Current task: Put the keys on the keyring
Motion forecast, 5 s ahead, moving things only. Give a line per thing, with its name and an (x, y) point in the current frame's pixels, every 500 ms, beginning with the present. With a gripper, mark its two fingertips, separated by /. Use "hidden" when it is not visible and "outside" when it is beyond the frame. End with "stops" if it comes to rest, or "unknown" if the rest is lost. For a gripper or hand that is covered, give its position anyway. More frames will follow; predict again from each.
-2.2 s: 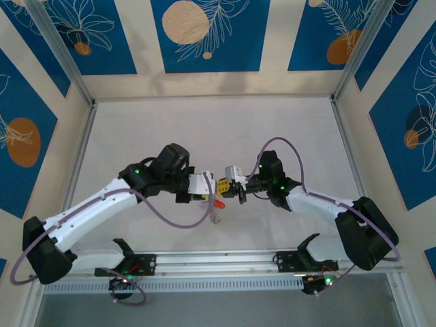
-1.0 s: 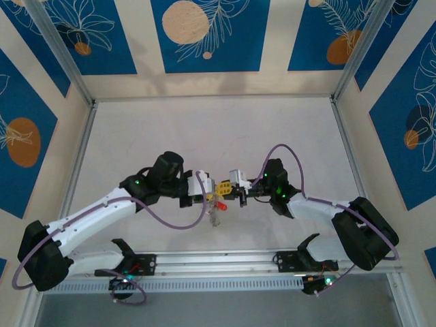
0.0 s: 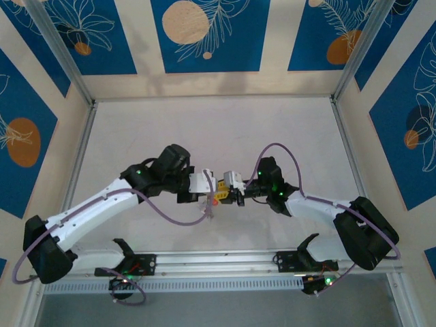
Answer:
key with red tag: (214, 202) (217, 204) (215, 206) (217, 205) (215, 205) (214, 204) (213, 204) (214, 204) (214, 205) (215, 206) (221, 208)

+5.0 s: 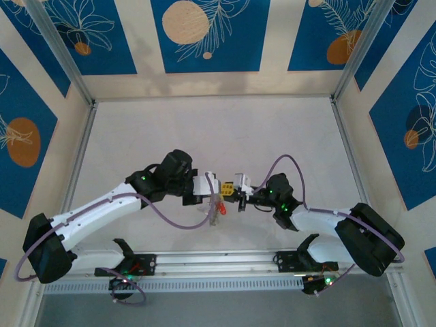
robot's left gripper: (212, 190)/(212, 190) (209, 189)/(209, 189) (208, 193)/(208, 193) (209, 194)/(209, 194) (210, 194)/(210, 197) (212, 192)/(212, 192) (212, 197)/(212, 197) (198, 178)/(200, 191) (210, 188)/(209, 199) (211, 194)/(211, 196) (210, 193)/(210, 193)
robot's right gripper: (217, 190)/(217, 189) (217, 195)/(217, 189) (214, 196)/(215, 189) (212, 194)/(212, 194) (215, 195)/(216, 194) (217, 193)/(217, 192) (216, 189)/(216, 188) (214, 192)/(214, 191) (212, 195)/(212, 194) stops

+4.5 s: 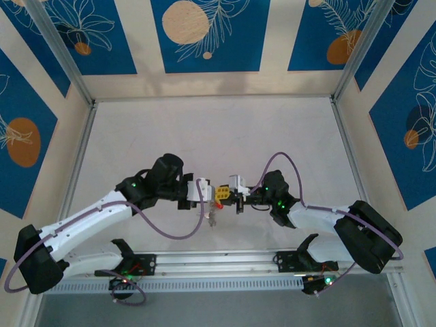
robot's left gripper: (211, 194)/(211, 196) (210, 193)/(210, 193) (208, 193)/(208, 194) (204, 197)/(204, 202) (197, 183)/(198, 193) (206, 187)/(205, 200) (207, 191)/(206, 196) (208, 195)/(208, 195) (209, 193)/(209, 193) (210, 192)/(211, 199) (203, 188)/(204, 198)

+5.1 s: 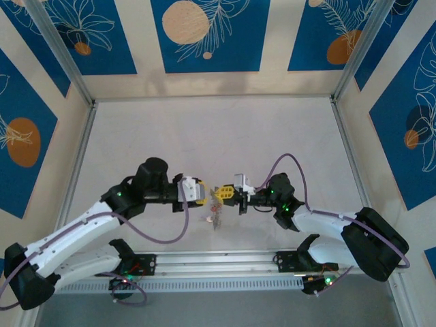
key with red tag: (215, 208) (213, 210) (212, 212) (210, 210) (208, 209) (206, 207) (202, 211) (200, 213) hidden hidden hidden
robot's left gripper: (206, 189)/(207, 197) (212, 195)/(212, 201) (212, 198)/(212, 198) (208, 193)/(208, 193) (207, 196)/(207, 196) (208, 197)/(208, 197) (204, 199)/(204, 199) (203, 197)/(203, 205) (205, 195)/(205, 195) (207, 196)/(207, 196) (207, 197)/(208, 200)

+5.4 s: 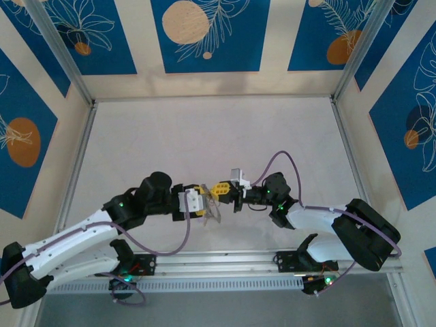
metal keyring with yellow grip: (211, 204) (212, 207) (211, 211) (210, 211) (206, 209) (207, 213) (207, 212) (205, 211) stops
key with red tag: hidden hidden (213, 208) (215, 209) (204, 205) (211, 215) (210, 213) (210, 213) (209, 212) hidden hidden
robot's left gripper: (204, 194)/(205, 208) (203, 192)/(205, 205) (206, 193)/(207, 200) (207, 198)/(207, 198) (203, 192)/(203, 192) (201, 198)/(201, 198) (202, 199)/(202, 199) (201, 196)/(200, 201) (200, 194)/(200, 201) (201, 196)/(201, 196) (200, 195)/(200, 195)
robot's right gripper: (211, 190)/(211, 189) (210, 193)/(210, 193) (209, 196)/(209, 196) (210, 198)/(210, 197) (211, 202)/(211, 195) (208, 203)/(208, 196) (205, 201)/(204, 197) (204, 197)/(204, 197) (206, 197)/(206, 196) stops

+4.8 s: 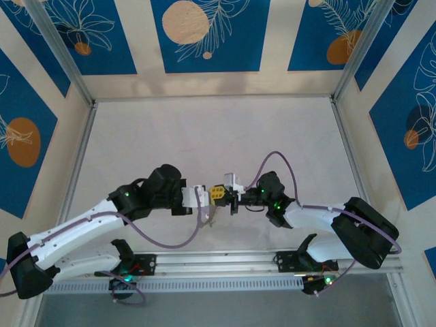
robot's left gripper: (201, 196)/(201, 196) (199, 192)/(199, 192) (200, 192)/(200, 192) (202, 194)/(202, 194) (200, 195)/(200, 195) (200, 197)/(200, 197) (204, 198)/(204, 198) (204, 198)/(204, 198) (192, 190)/(194, 197) (205, 196)/(205, 204) (205, 199)/(205, 201)

